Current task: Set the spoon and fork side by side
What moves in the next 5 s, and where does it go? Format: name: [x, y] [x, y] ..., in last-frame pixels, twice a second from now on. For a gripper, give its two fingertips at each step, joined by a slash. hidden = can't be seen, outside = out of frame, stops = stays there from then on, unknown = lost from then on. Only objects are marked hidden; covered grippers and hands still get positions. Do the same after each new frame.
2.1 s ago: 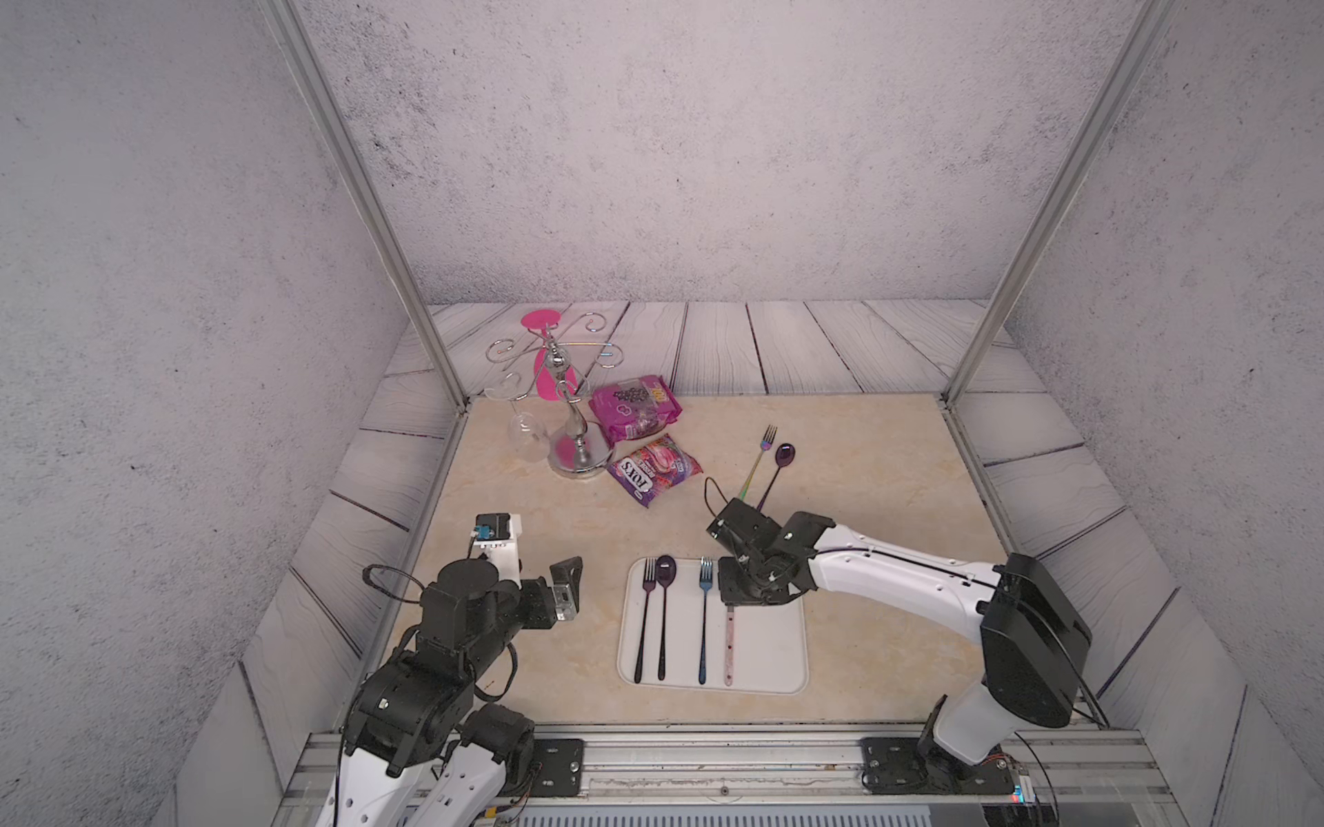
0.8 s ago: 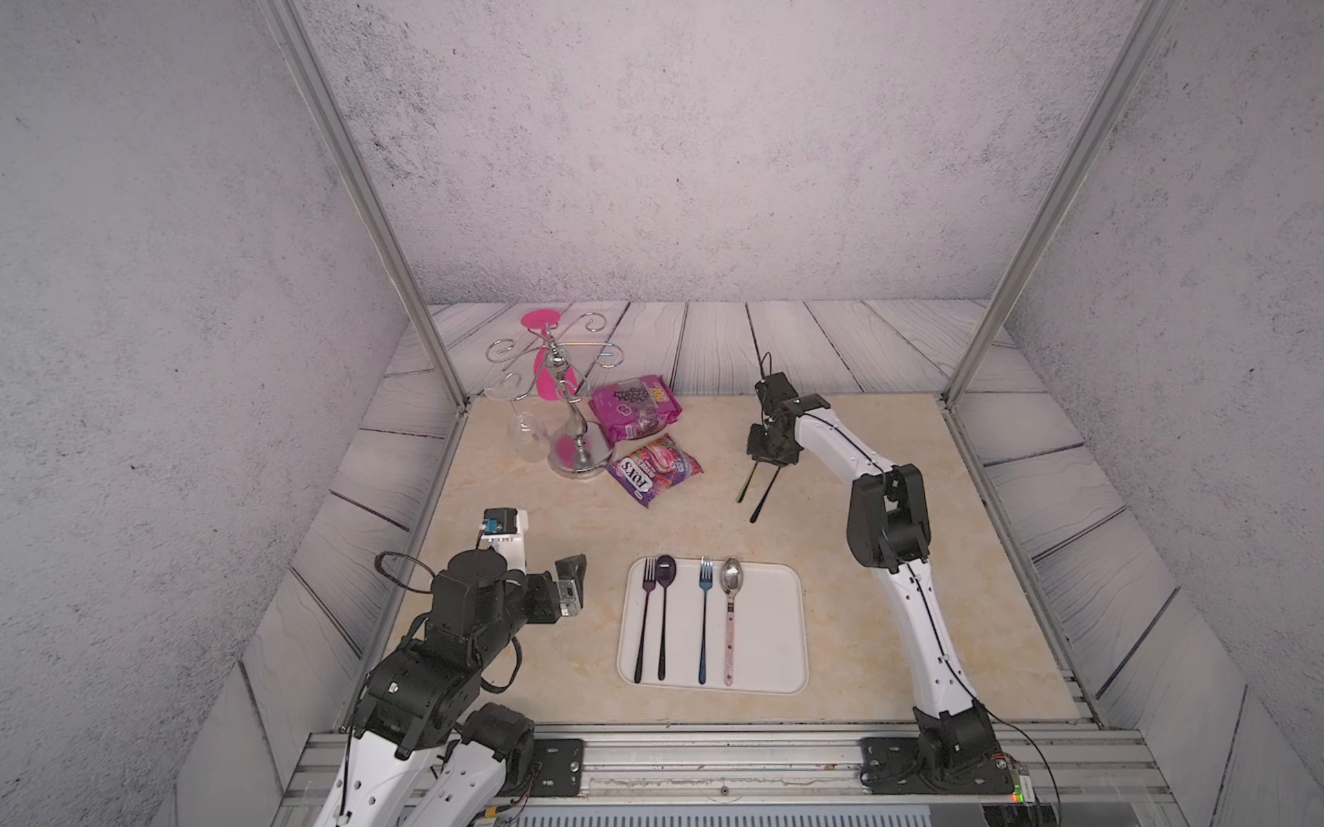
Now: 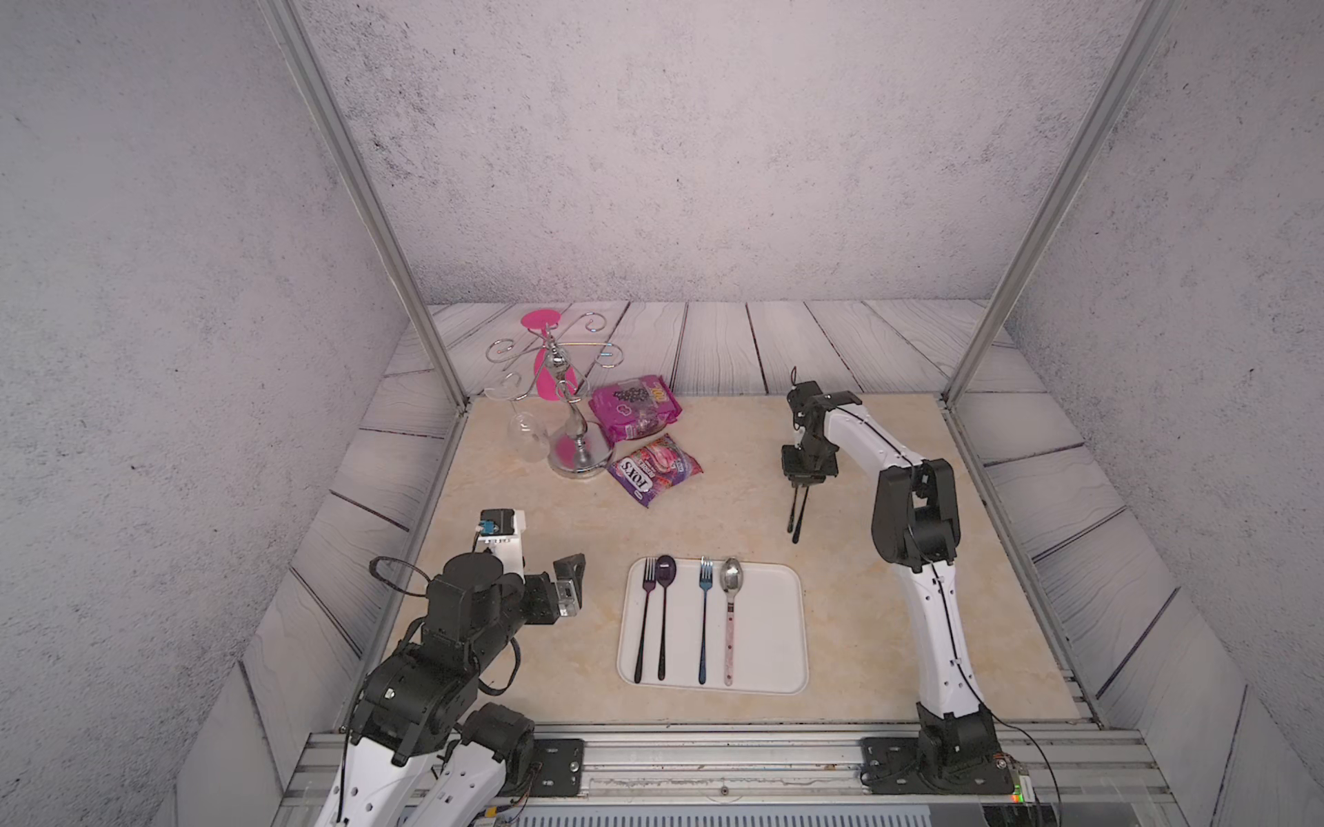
iridescent fork: [797, 488] [797, 488] [803, 488] [792, 558] [765, 624] stops
dark purple spoon: [805, 498] [830, 492] [850, 484] hidden [850, 484] stops
robot's right gripper: [793, 485]/[801, 485] [794, 485]/[795, 485] [801, 481]/[802, 481] [792, 552]/[793, 552] [767, 614]/[768, 615] [761, 616]/[762, 617] [760, 613]/[761, 613] [760, 617]/[765, 617] [756, 599]/[778, 601] [821, 502]/[845, 498] [827, 482]/[859, 476]

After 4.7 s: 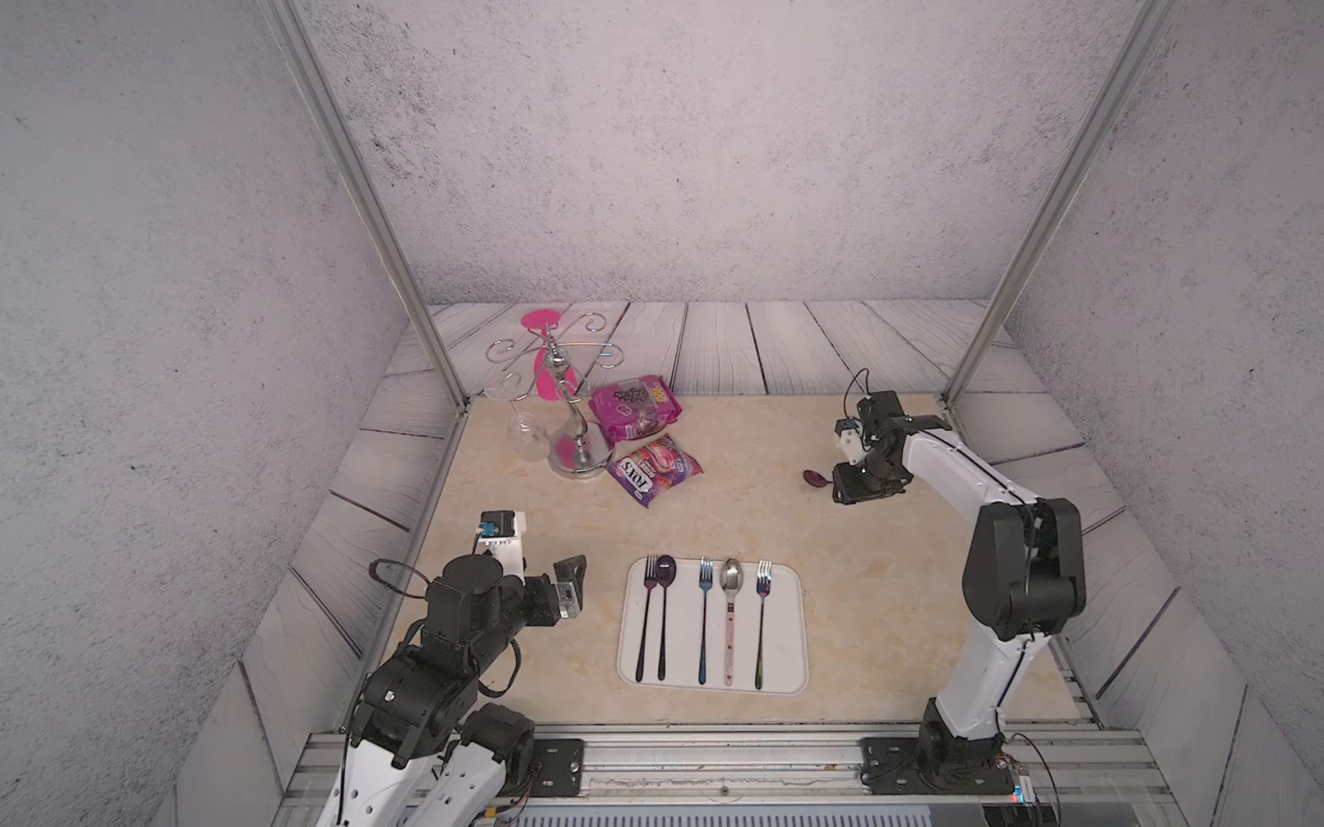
dark purple spoon: [850, 484] [850, 484] [848, 492] [838, 507] [838, 507] [841, 511] [844, 516] [839, 531] [804, 590] [787, 613] [783, 619]
robot's right gripper: [833, 498]/[856, 494] [827, 472]/[861, 468] [825, 489]/[857, 495] [823, 513]/[854, 521] [830, 503]/[861, 502] [830, 507]/[850, 502] [836, 508]/[837, 508] [848, 520]/[849, 520] [800, 593]/[801, 593] [785, 607]/[786, 608] [784, 616]/[785, 616]

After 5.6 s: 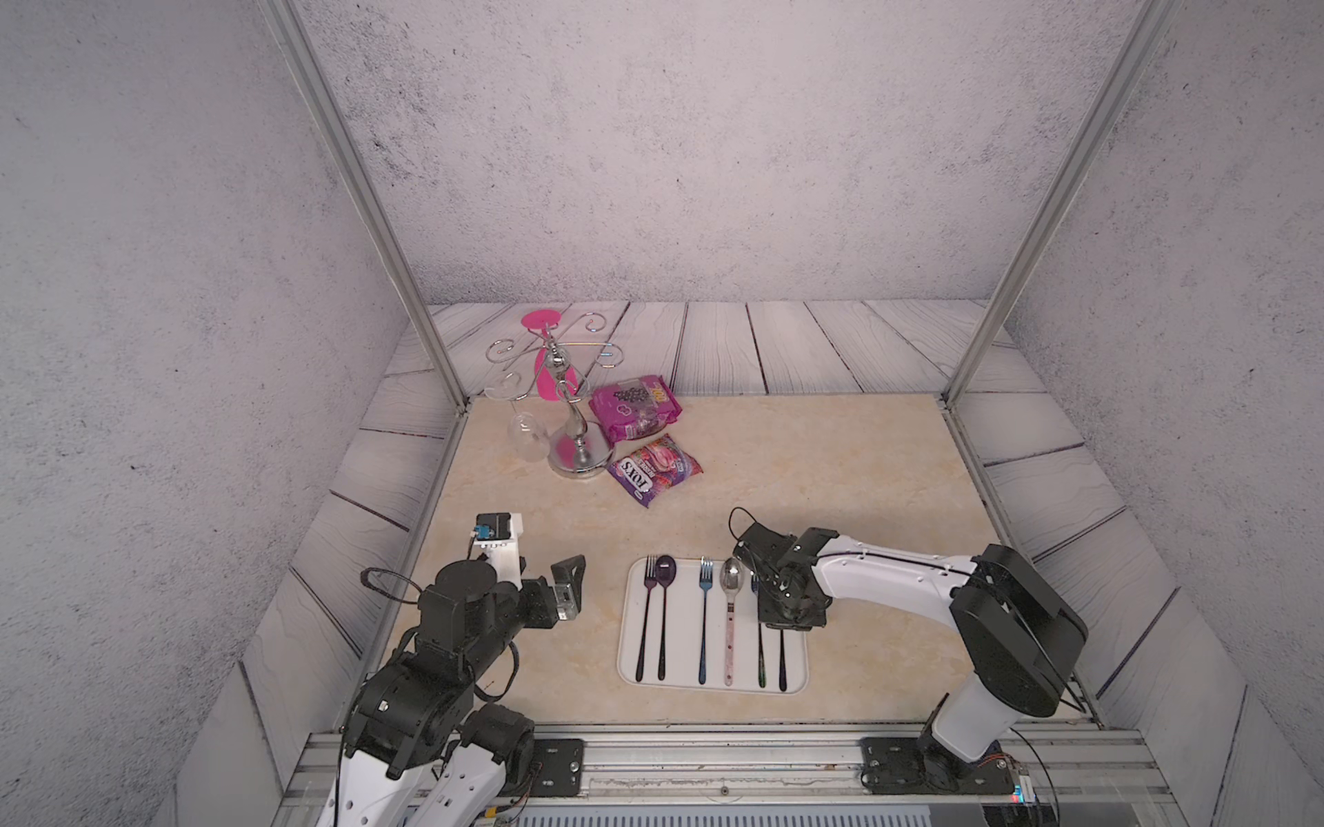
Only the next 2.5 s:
robot's left gripper: [525, 561]/[583, 560] [527, 561]/[584, 559] [521, 548]/[580, 539] [507, 522]/[562, 520] [500, 509]/[554, 505] [504, 499]/[554, 495]
robot's right gripper: [778, 621]/[791, 621] [773, 597]/[789, 598] [830, 532]/[887, 538] [871, 510]/[922, 515] [864, 510]/[913, 513] [860, 502]/[909, 503]

